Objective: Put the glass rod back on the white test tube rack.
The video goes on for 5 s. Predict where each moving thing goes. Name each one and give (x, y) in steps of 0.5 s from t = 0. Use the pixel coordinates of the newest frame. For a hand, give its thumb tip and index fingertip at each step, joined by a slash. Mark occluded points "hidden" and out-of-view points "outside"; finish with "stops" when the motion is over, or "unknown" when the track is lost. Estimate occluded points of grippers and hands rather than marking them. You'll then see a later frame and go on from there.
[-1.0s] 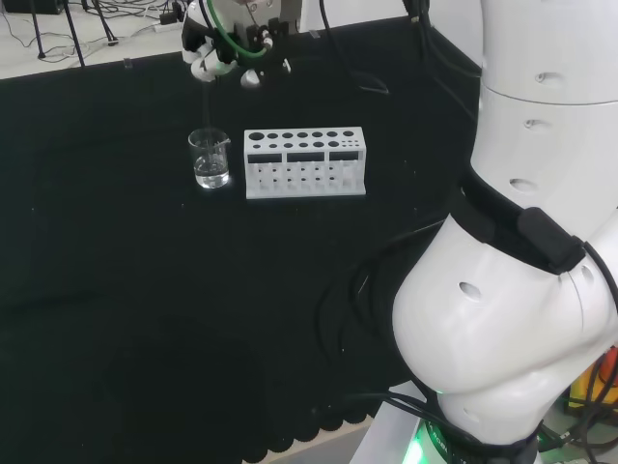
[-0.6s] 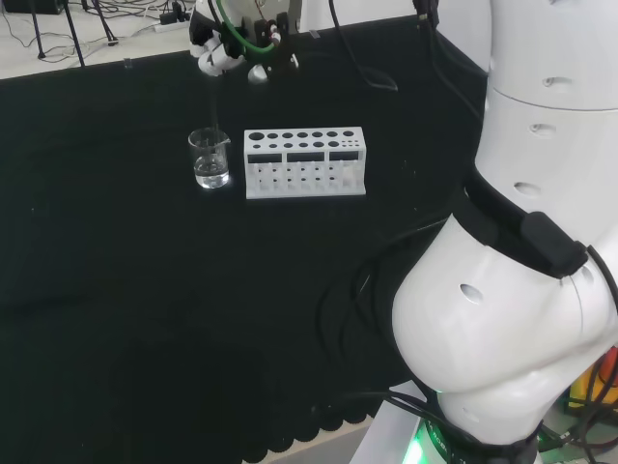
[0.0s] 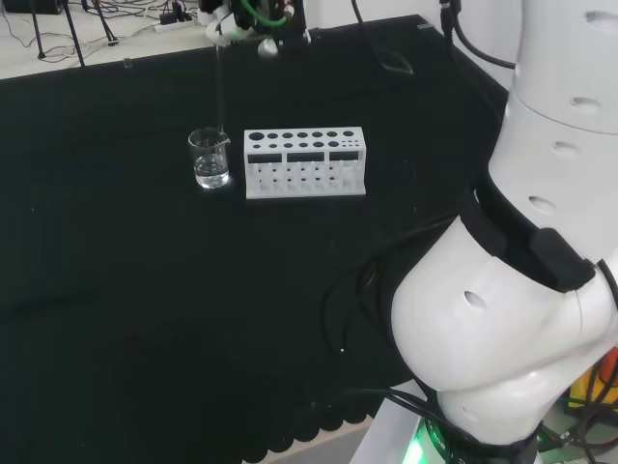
clear glass rod: (219, 80) (247, 51) (285, 64) (284, 73) (279, 79) (272, 84) (270, 92) (271, 103) (272, 114) (271, 121) (269, 125)
five-fingered robot hand: (216, 37)/(211, 22) (245, 9)/(242, 0) (284, 20)/(281, 7) (284, 32)/(280, 17) (277, 37)/(273, 23) (270, 42)/(266, 28) (268, 51)/(264, 37) (270, 63)/(265, 48) (271, 74)/(266, 59) (268, 81)/(263, 66) (264, 84)/(258, 69)

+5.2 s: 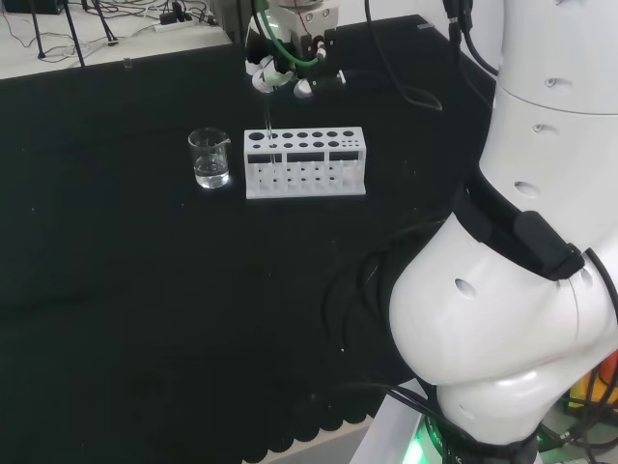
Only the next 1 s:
five-fingered robot hand: (263, 85)/(257, 71) (267, 87)/(258, 68) (278, 89)/(260, 53)

